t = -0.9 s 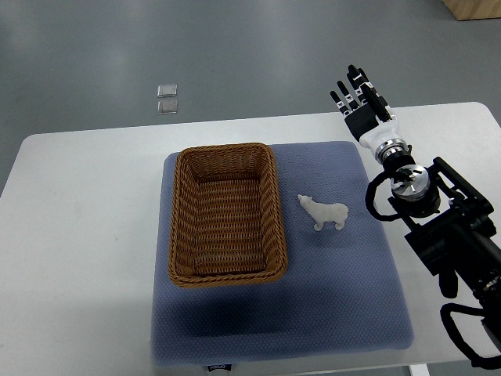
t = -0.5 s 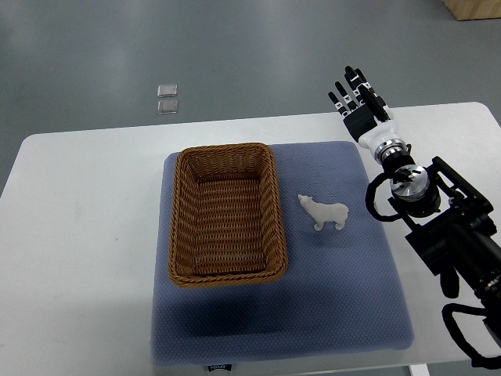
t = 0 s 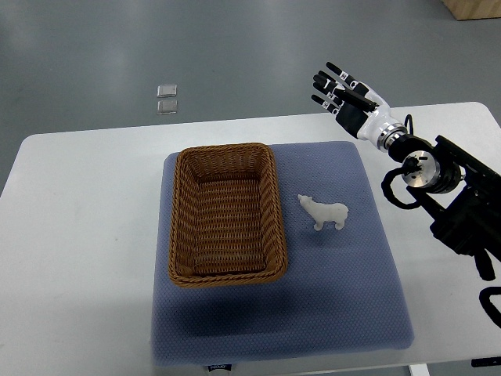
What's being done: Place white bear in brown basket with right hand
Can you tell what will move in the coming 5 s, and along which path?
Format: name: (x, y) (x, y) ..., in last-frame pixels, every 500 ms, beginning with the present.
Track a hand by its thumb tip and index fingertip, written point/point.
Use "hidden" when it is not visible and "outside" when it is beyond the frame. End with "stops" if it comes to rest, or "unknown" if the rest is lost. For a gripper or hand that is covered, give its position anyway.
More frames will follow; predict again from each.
white toy bear: (324, 212) (324, 212) (324, 212) (324, 212) (326, 209) (329, 204) (320, 181) (291, 132) (224, 161) (217, 191) (220, 201)
right robot hand: (337, 91)/(328, 64) (327, 172)/(307, 132) (325, 194)/(305, 156) (324, 217)/(303, 179) (325, 218)/(309, 184) (326, 213)/(317, 185) (317, 191)/(310, 164) (290, 143)/(281, 113) (222, 172)/(211, 143) (213, 202)/(205, 175) (216, 214)/(198, 182)

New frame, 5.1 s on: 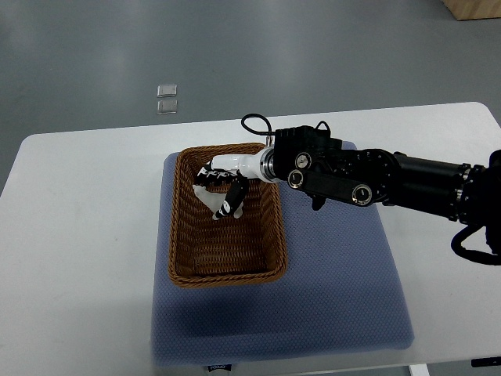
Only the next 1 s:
right robot hand: (216, 216)/(196, 183) (277, 144)/(260, 118) (338, 71)/(323, 53)

